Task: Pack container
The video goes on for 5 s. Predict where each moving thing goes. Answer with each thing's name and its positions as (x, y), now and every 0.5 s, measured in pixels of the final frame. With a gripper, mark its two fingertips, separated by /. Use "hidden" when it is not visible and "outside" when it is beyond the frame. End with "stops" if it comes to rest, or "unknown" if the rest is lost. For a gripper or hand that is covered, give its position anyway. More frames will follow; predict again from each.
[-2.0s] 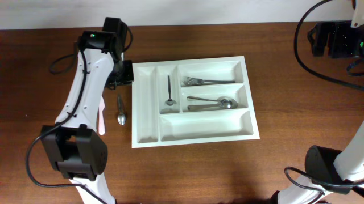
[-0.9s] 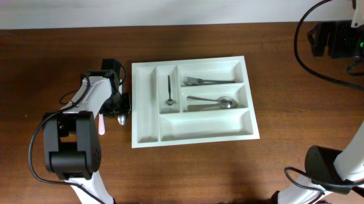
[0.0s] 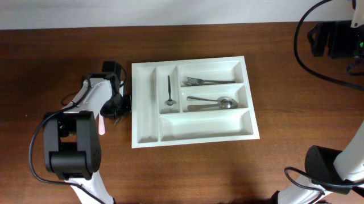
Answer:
small metal spoon: (121, 111) hidden (169, 89) stops
robot's left gripper: (122, 116)/(122, 116) (138, 74)/(138, 74) (169, 88)/(169, 88) (170, 89)/(176, 89) (156, 93)/(168, 92) (84, 81)/(102, 80) (88, 90)/(106, 89) (86, 108)/(105, 105) (93, 115)/(108, 112) (101, 116)/(107, 114) (103, 115)/(105, 114)

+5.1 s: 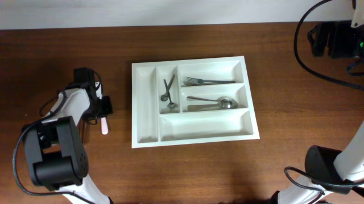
pink plastic knife: (104, 113) (110, 98) (123, 90) (145, 92) (148, 98) (149, 104) stops
robot's left gripper: (103, 115)/(105, 115) (96, 93)/(97, 92) (133, 90)/(135, 90) (147, 91)/(149, 91) (145, 93)/(151, 92) (97, 100)/(104, 99) (80, 92)/(88, 91) (79, 107)/(87, 106) (85, 117)/(94, 116) (83, 118)/(92, 117) (89, 121)/(89, 121)

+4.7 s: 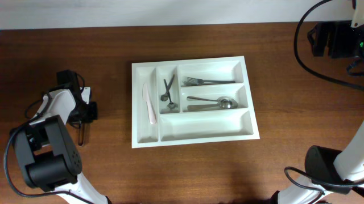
metal tongs: (84, 117) (82, 109) (127, 84) (166, 90) (202, 117) (205, 123) (204, 126) (205, 131) stops
robot's left gripper: (86, 121)/(91, 120) (86, 118)/(86, 118) (106, 74)/(106, 74) (192, 96)/(192, 96) (207, 124)/(207, 124) (204, 127)/(204, 127) (203, 128)/(203, 129) (200, 104)/(206, 119) (86, 48)/(119, 50) (74, 51)/(107, 50) (74, 51)/(107, 50)

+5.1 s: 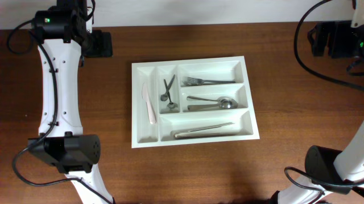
robot's right gripper: (309, 34)/(348, 31) (309, 34)/(348, 31) (309, 34)/(348, 31) (315, 32)/(357, 28) (319, 99)/outside (268, 126)/(305, 119) (252, 126)/(283, 117) stops

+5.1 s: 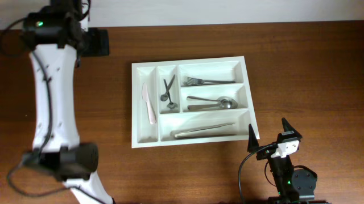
robot's left gripper: (69, 49)/(103, 47) outside/(42, 77) (43, 122)/(81, 109) (71, 129)/(102, 120) (77, 130)/(106, 121) (79, 130)/(108, 122) (81, 133)/(109, 124) (83, 133)/(112, 126) (85, 131)/(116, 128) stops

